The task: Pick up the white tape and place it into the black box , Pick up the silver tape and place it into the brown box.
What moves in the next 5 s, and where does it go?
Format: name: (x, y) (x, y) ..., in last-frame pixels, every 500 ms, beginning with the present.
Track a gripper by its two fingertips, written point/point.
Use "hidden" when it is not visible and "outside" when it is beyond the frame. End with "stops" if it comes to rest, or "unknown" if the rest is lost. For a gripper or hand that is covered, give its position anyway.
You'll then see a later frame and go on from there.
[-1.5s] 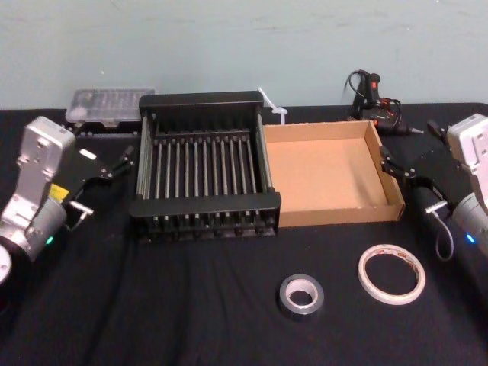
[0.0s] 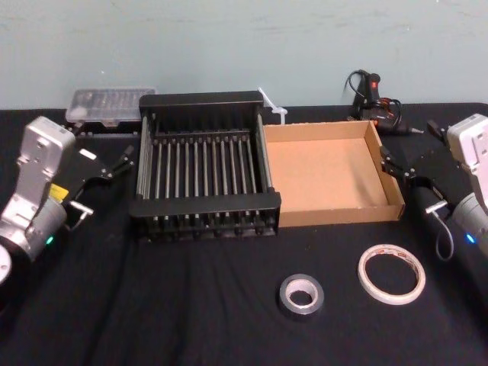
robot's right gripper: (387, 147)/(432, 125) (394, 144)/(440, 121) (412, 185)/(457, 163) (410, 226)/(451, 205) (398, 252)/(435, 228) (392, 261)/(427, 238) (389, 264)/(424, 241) (389, 265)/(424, 242) (389, 265)/(424, 242) (395, 260)/(416, 246) (405, 255)/(410, 252)

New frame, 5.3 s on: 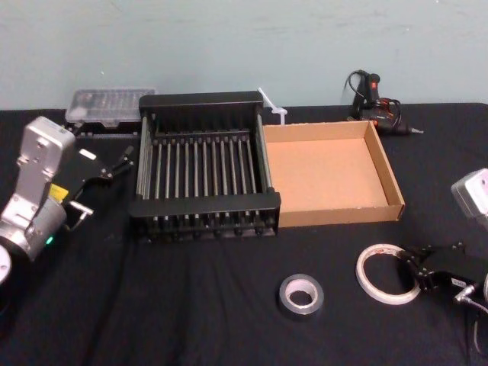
white tape roll: (389, 274) (389, 273) (377, 237) (361, 201) (323, 165) (290, 159) (258, 153) (245, 150) (239, 160) (231, 181) (230, 181)
robot's right gripper: (406, 255)/(410, 252) (406, 254)/(410, 251) (402, 227)/(406, 224) (381, 181)/(385, 178) (342, 146)/(346, 144) (297, 132)/(301, 129) (267, 130)/(271, 127) (255, 127)/(258, 124) (255, 128)/(259, 124) (246, 134)/(263, 118) (240, 140)/(270, 113)

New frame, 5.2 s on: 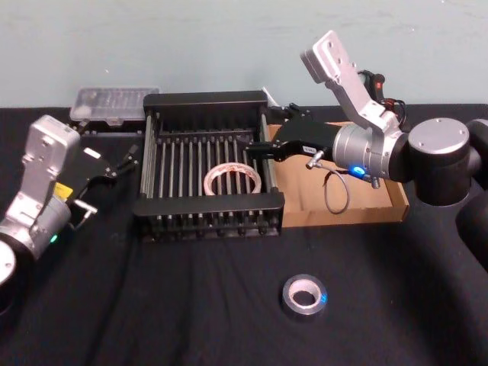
robot's right gripper: (240, 140)/(271, 113) (270, 135)/(301, 107) (311, 170)/(341, 139) (319, 234)/(344, 201) (308, 273)/(330, 236) (303, 290)/(323, 252) (297, 290)/(317, 253) (293, 289)/(315, 253) (294, 290)/(315, 254) (295, 288)/(313, 256) (300, 279)/(309, 264)

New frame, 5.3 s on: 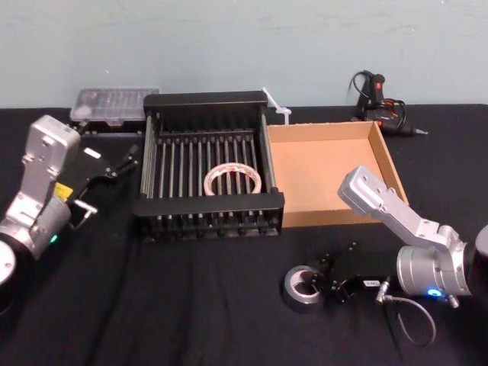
silver tape roll: (305, 288) (307, 279) (318, 234) (332, 182) (336, 166) (335, 168) (332, 175) (329, 183) stops
robot's right gripper: (304, 275)/(308, 268) (304, 274)/(308, 267) (318, 221)/(323, 216) (339, 168)/(345, 163) (344, 155)/(350, 151) (343, 156)/(349, 153) (336, 160)/(353, 150) (328, 164)/(360, 146) (328, 162)/(363, 142) (347, 149)/(391, 129) (357, 162)/(402, 143)

